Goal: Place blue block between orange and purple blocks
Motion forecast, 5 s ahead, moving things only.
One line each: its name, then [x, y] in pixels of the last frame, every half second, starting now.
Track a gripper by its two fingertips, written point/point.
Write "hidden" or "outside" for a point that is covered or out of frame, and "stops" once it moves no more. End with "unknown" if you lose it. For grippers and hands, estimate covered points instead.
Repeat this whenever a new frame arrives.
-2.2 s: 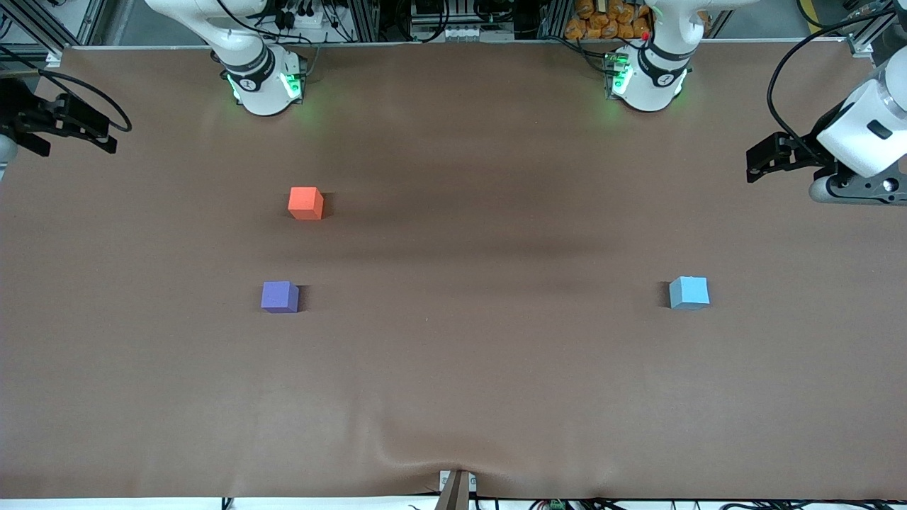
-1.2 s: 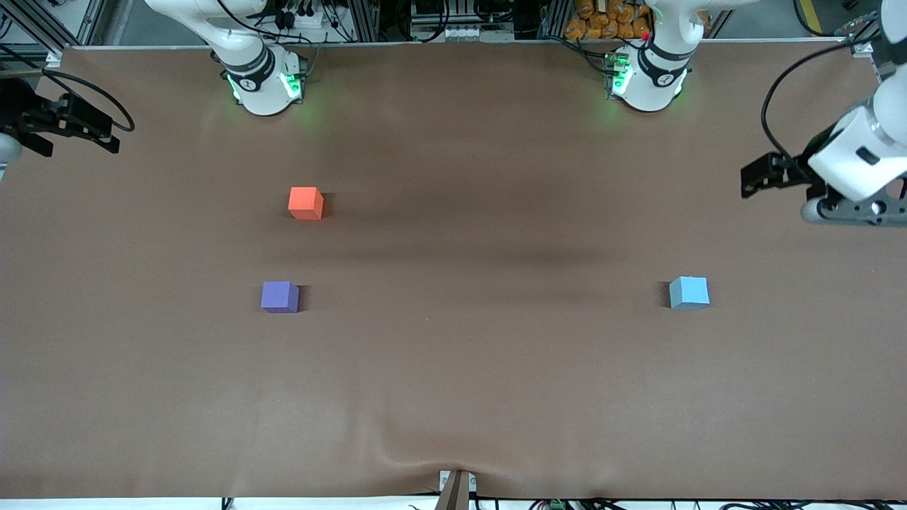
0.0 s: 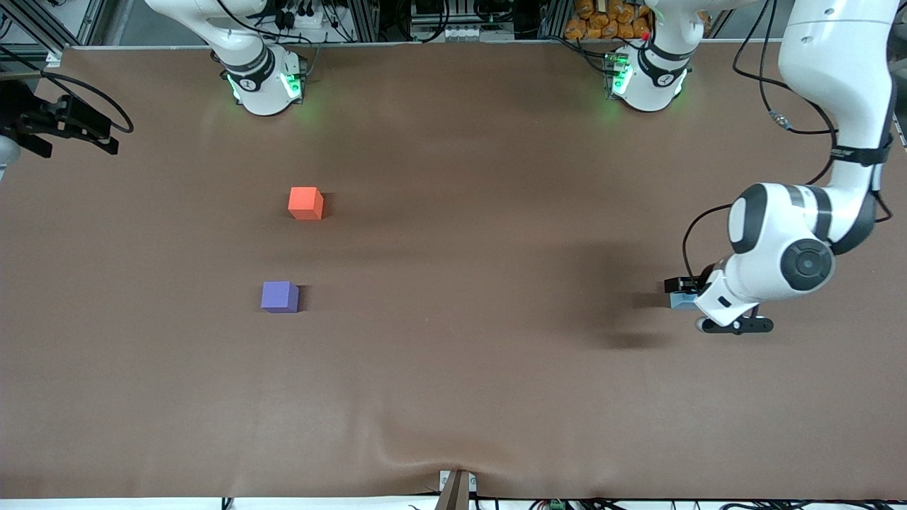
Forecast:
light blue block: [689, 292] [689, 292] [689, 292] [679, 293] [661, 294] [651, 295] hidden hidden [435, 239] stops
robot's left gripper: [672, 289]/[712, 288] [672, 292]/[710, 289] [672, 292]/[710, 290] [688, 300]/[710, 298] [688, 306]/[712, 305] [593, 283]/[618, 281] [457, 237]/[479, 235] [429, 234]/[450, 231] [423, 241]/[444, 238] [409, 239]/[448, 234] [498, 271]/[545, 258]
robot's right gripper: [52, 151]/[114, 148] [47, 152]/[108, 150] [46, 152]/[108, 151] [47, 150]/[108, 148] [48, 151]/[109, 149] [48, 151]/[108, 149] [49, 151]/[109, 150] [48, 151]/[109, 150] [49, 152]/[109, 151] [103, 188]/[157, 185] [165, 193]/[215, 184]

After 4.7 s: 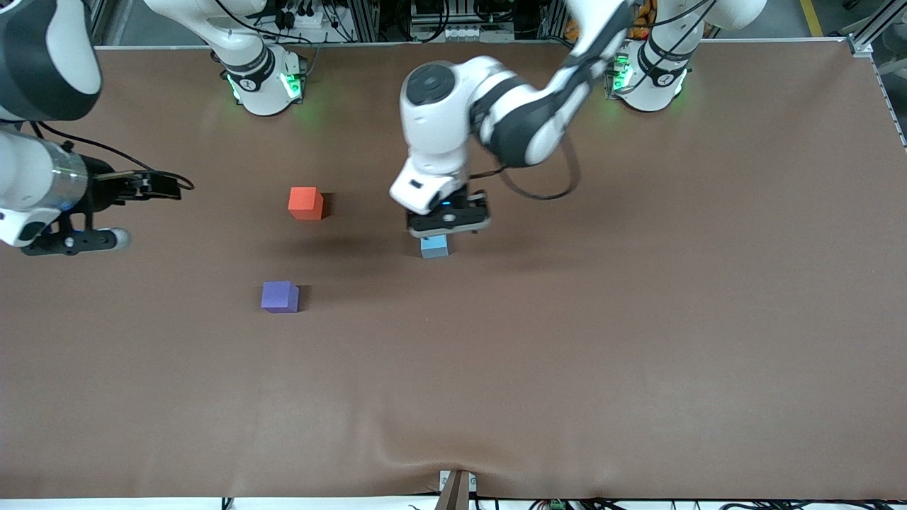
light blue block: [434, 239] [434, 239] [434, 239] [434, 239] [434, 239] [434, 239] [413, 239] [301, 237] [286, 240] [293, 244] [295, 244]
robot's left gripper: [430, 237]/[474, 230] [572, 303]/[618, 287] [668, 316]/[717, 305] [667, 272]/[716, 268] [689, 230]/[738, 224] [741, 207]/[797, 206] [746, 173]/[806, 175] [760, 176]/[821, 177] [760, 174]/[822, 176] [757, 181]/[818, 183] [753, 187]/[815, 189]
robot's right gripper: [126, 198]/[178, 193] [206, 192]/[255, 186] [316, 235]/[360, 234] [402, 242]/[441, 240] [414, 239]/[452, 234] [416, 241]/[451, 237] [406, 235]/[428, 235] [281, 232]/[304, 233] [271, 236]/[291, 237] [279, 241]/[298, 242] [284, 244]/[302, 246]

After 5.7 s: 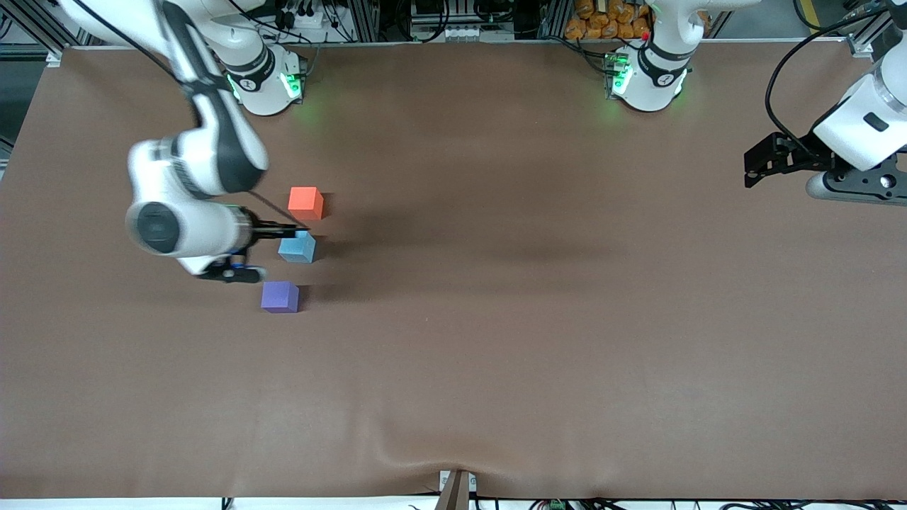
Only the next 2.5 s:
robot's right gripper: [247, 227]/[288, 230] [165, 219]/[216, 223] [100, 176]/[156, 178] [75, 161]/[134, 158] [72, 152]/[131, 149] [73, 152]/[132, 149]

